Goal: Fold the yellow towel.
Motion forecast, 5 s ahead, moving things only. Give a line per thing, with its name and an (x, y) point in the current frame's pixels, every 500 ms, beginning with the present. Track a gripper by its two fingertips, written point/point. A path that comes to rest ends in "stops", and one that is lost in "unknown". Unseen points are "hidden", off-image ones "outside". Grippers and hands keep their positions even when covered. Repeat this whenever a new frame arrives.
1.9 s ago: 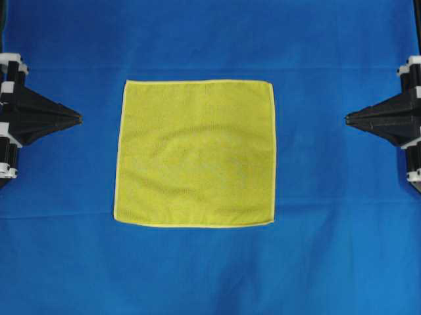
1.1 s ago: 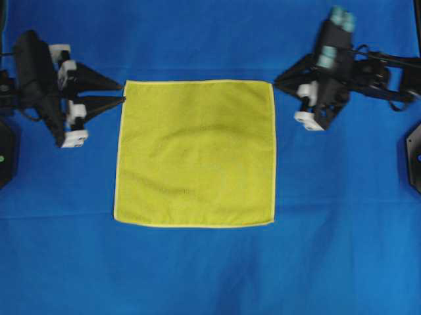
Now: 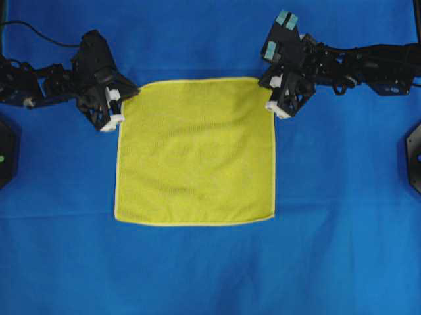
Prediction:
yellow towel: (197, 152) (195, 144) (194, 150) (193, 171) (195, 179) (195, 186) (195, 188) (195, 188) (194, 184) (193, 179) (194, 162)
robot's left gripper: (134, 86)/(136, 90) (135, 72)/(137, 77) (134, 94)/(135, 99) (133, 169)/(133, 174) (133, 210)/(133, 215) (136, 199)/(133, 228) (132, 163)/(130, 196) (133, 144)/(136, 173) (130, 144)/(132, 163) (125, 151)/(126, 156) (127, 148)/(127, 154)
robot's right gripper: (260, 83)/(265, 73) (262, 74)/(267, 63) (260, 89)/(265, 78) (254, 163)/(257, 150) (257, 199)/(258, 186) (259, 207)/(261, 183) (256, 195)/(258, 155) (258, 169)/(266, 135) (257, 161)/(264, 135) (258, 151)/(261, 140) (264, 140)/(266, 127)

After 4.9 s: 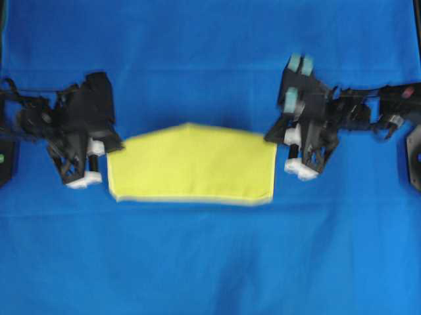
yellow towel: (193, 165) (199, 149) (223, 135) (231, 128) (257, 132) (299, 138) (264, 143) (243, 146) (240, 144) (233, 147) (229, 149)
robot's left gripper: (128, 145)/(128, 151) (127, 156)/(127, 163) (166, 196)/(164, 203) (235, 220)/(233, 227) (268, 224)/(266, 231) (314, 232)/(313, 239) (253, 221)/(251, 228) (222, 221)/(221, 228) (226, 207)/(218, 245) (208, 202)/(197, 244) (147, 159)/(136, 205)
robot's right gripper: (263, 144)/(265, 131) (267, 127)/(269, 114) (269, 68)/(274, 57) (234, 31)/(240, 19) (256, 35)/(262, 24) (301, 47)/(308, 36) (243, 50)/(249, 39) (225, 59)/(230, 48) (219, 75)/(233, 41) (223, 82)/(235, 45) (276, 119)/(284, 77)

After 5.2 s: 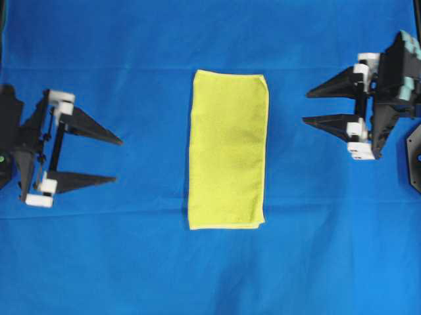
yellow towel: (228, 150) (228, 150) (228, 150) (228, 150) (228, 150) (229, 148) (230, 131) (230, 132) (229, 141) (228, 157) (228, 160)
robot's left gripper: (123, 139)/(114, 185) (116, 130)/(109, 174) (152, 98)/(153, 140) (200, 64)/(210, 95) (205, 59)/(216, 84) (208, 73)/(210, 79) (213, 49)/(215, 55) (212, 42)/(213, 49) (201, 112)/(201, 119) (191, 175)/(190, 181) (195, 185)/(194, 191)
robot's right gripper: (301, 127)/(308, 86) (306, 129)/(313, 90) (280, 108)/(291, 71) (254, 88)/(269, 57) (251, 87)/(266, 59) (256, 79)/(261, 69) (263, 61)/(269, 51) (268, 52)/(274, 41) (269, 117)/(273, 104) (263, 168)/(266, 155) (262, 179)/(264, 166)

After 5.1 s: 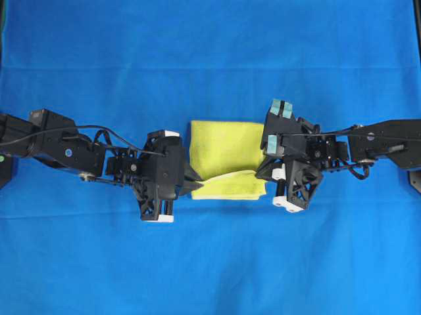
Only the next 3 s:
robot's left gripper: (196, 186)/(195, 192) (198, 179)/(195, 207) (178, 179)/(171, 211) (105, 144)/(97, 181) (62, 130)/(55, 164) (62, 125)/(57, 158) (62, 125)/(57, 158)
robot's right gripper: (262, 180)/(265, 167) (258, 205)/(264, 167) (268, 209)/(268, 167) (322, 159)/(321, 112) (358, 147)/(359, 103) stops

